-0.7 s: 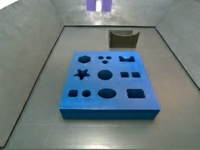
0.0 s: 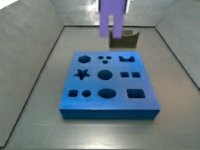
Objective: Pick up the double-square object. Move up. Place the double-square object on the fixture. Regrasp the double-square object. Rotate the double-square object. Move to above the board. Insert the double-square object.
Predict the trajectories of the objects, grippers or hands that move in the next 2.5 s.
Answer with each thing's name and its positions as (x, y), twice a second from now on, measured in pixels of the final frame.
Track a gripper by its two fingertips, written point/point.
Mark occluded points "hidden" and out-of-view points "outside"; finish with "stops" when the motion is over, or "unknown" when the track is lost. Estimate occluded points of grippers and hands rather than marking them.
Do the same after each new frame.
purple double-square peg: (112, 13) (117, 25) (123, 38) (128, 50) (131, 54) (134, 59)
gripper: (122, 13)/(105, 13) (128, 34)/(112, 33) (135, 45)/(120, 45) (137, 53)/(122, 53) (138, 57)/(124, 57) (141, 60)/(127, 61)

